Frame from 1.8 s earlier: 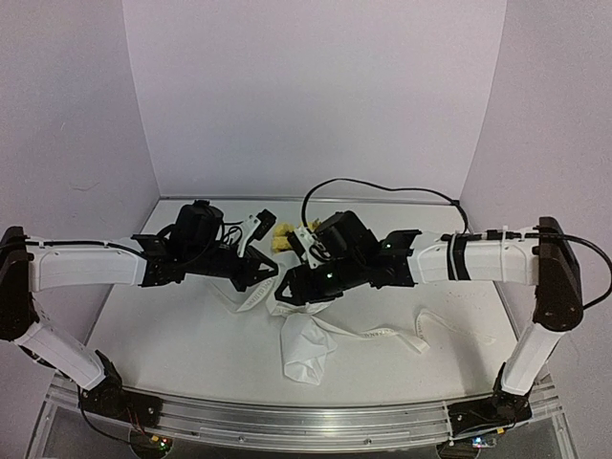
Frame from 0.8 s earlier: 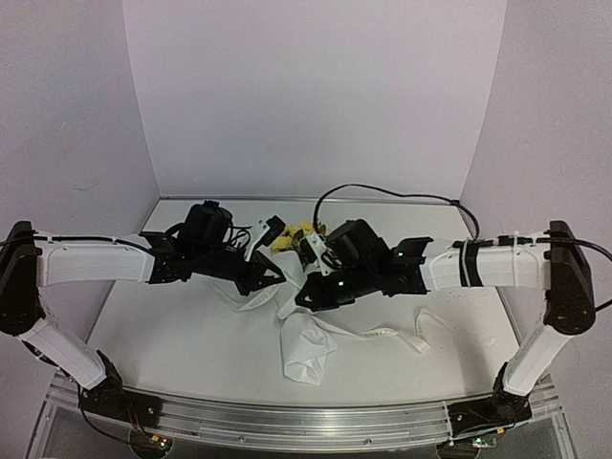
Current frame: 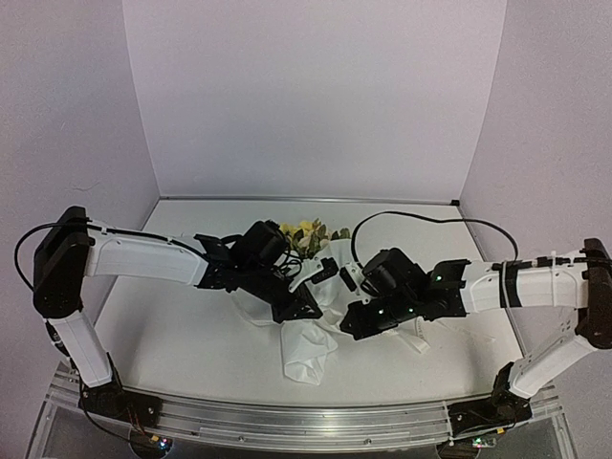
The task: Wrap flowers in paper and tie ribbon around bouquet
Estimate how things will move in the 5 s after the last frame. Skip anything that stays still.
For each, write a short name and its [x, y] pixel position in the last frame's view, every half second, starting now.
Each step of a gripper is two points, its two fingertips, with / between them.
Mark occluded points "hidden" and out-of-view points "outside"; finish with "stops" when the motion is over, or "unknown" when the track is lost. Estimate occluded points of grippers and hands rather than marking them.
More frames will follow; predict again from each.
cream printed ribbon: [342, 325] [342, 325] [342, 326] [341, 326] [341, 326] [341, 326] [341, 326] [335, 320] [316, 309] [311, 310] [310, 311]
robot's left gripper: [319, 312]/[320, 315] [309, 296]/[314, 308] [308, 307]/[309, 311] [315, 308]/[315, 309] [318, 295]/[322, 305] [310, 267]/[317, 279] [296, 262]/[304, 273] [291, 244]/[299, 255] [297, 235]/[301, 254] [307, 239]/[308, 261] [320, 248]/[321, 269]
robot's right gripper: [343, 327]/[343, 327] [347, 332]/[348, 332] [347, 336]/[350, 335] [357, 332]/[379, 325] [424, 335]/[451, 335] [412, 312]/[435, 318] [418, 311]/[427, 315] [392, 275]/[392, 275] [328, 244]/[328, 244] [322, 261]/[322, 261] [319, 263]/[319, 263]

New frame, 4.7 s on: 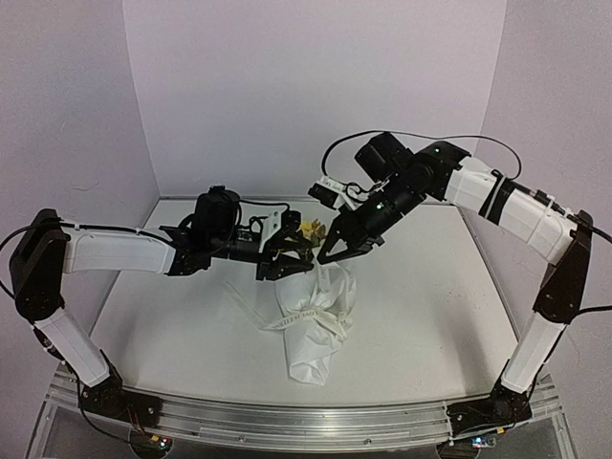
cream printed ribbon: [311, 310] [310, 311] [308, 309] [301, 303] [297, 302] [298, 304] [302, 308] [306, 312] [317, 318] stops
robot's left gripper: [312, 245]/[313, 266] [323, 254]/[323, 269] [323, 236]/[323, 236] [291, 217]/[291, 217] [281, 221]/[281, 221] [279, 221]/[279, 221] [272, 238]/[273, 238] [303, 305]/[304, 305] [368, 338]/[368, 340] [388, 322]/[391, 337] [373, 309]/[378, 330]
robot's right gripper: [320, 262]/[320, 262] [319, 264]/[320, 264] [340, 285]/[356, 280] [344, 321]/[360, 315] [338, 335]/[350, 328] [340, 337]/[345, 334] [344, 315]/[344, 315] [337, 300]/[338, 300] stops

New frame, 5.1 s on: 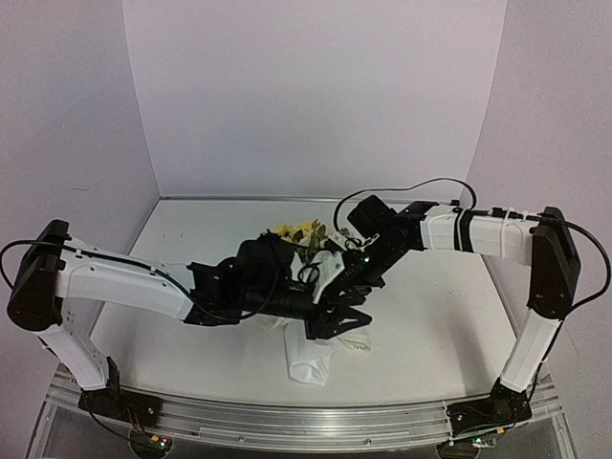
robot's left gripper: [363, 299]/[369, 318] [311, 266]/[319, 279] [314, 279]/[321, 293] [317, 286]/[323, 301] [326, 293]/[326, 294] [327, 290]/[327, 290] [326, 290]/[326, 292] [321, 283]/[327, 294] [325, 275]/[331, 285] [330, 277]/[330, 277] [329, 277]/[329, 277]
robot's right gripper: [333, 299]/[333, 299] [330, 299]/[331, 299] [328, 299]/[328, 299] [325, 297]/[325, 297] [325, 295]/[329, 295] [336, 302]/[349, 297] [342, 291]/[342, 291] [339, 292]/[339, 292] [338, 293]/[338, 293] [351, 306]/[367, 299] [368, 341]/[386, 330]

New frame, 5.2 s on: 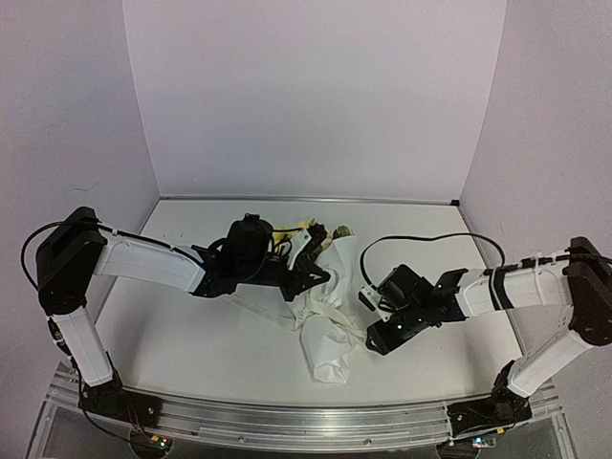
paper-wrapped flower bouquet: [319, 292] [314, 294] [311, 296] [311, 296] [311, 296] [311, 296] [308, 298] [304, 302] stops
cream printed ribbon: [322, 314] [315, 321] [312, 324] [316, 325] [321, 328] [324, 331] [315, 332] [310, 335] [308, 334] stops
robot's left gripper: [328, 276]/[328, 277] [313, 300]/[313, 300] [302, 302]/[302, 302] [299, 297]/[299, 297] [297, 295]/[297, 295] [298, 298]/[298, 298] [301, 302]/[301, 302] [296, 300]/[296, 301] [296, 300]/[296, 301] [296, 301]/[296, 301] [280, 300]/[283, 303]
robot's right gripper: [368, 345]/[383, 336] [347, 338]/[350, 336] [346, 348]/[349, 346] [372, 341]/[372, 341] [401, 345]/[401, 344] [403, 346]/[416, 341] [355, 342]/[376, 330] [327, 351]/[342, 337] [322, 360]/[335, 344] [320, 356]/[331, 343] [333, 345]/[333, 345]

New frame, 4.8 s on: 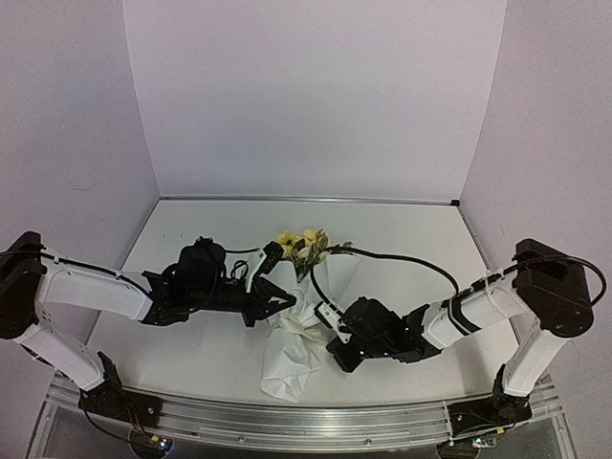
robot's left gripper: [294, 299]/[294, 300] [269, 304]/[270, 306] [279, 286]/[287, 297] [299, 303]/[307, 318] [297, 304]/[298, 306] [286, 296]/[287, 298] [249, 288]/[255, 289] [236, 289]/[245, 288] [288, 258]/[297, 268] [272, 275]/[283, 285] [275, 296]/[276, 297]

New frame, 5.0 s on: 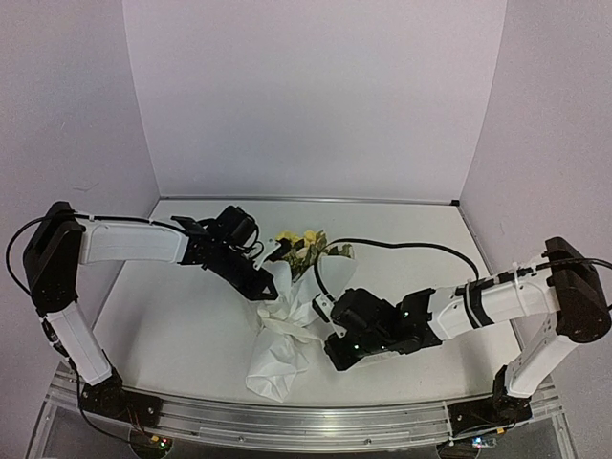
paper-wrapped flower bouquet: [296, 303] [295, 292] [298, 286] [299, 286] [302, 287] [306, 288] [313, 286] [321, 284] [318, 286] [315, 288] [314, 290]
cream printed ribbon: [299, 327] [315, 308] [322, 301] [328, 299] [336, 290] [343, 283] [346, 285] [350, 288] [337, 308] [330, 324] [331, 329]
robot's left gripper: [275, 296]/[276, 296] [281, 259]/[281, 259] [256, 270]/[257, 270] [249, 295]/[250, 295] [262, 288]/[262, 288] [285, 278]/[285, 278] [271, 292]/[271, 292] [305, 297]/[305, 297] [285, 279]/[285, 279] [262, 307]/[265, 307] [243, 272]/[257, 273]
robot's right gripper: [327, 349]/[328, 349] [347, 313]/[348, 313] [370, 301]/[370, 301] [388, 289]/[388, 289] [399, 269]/[399, 269] [406, 249]/[406, 249] [399, 259]/[399, 259] [396, 253]/[397, 253] [394, 309]/[394, 309] [405, 357]/[406, 356] [381, 348]/[399, 331]

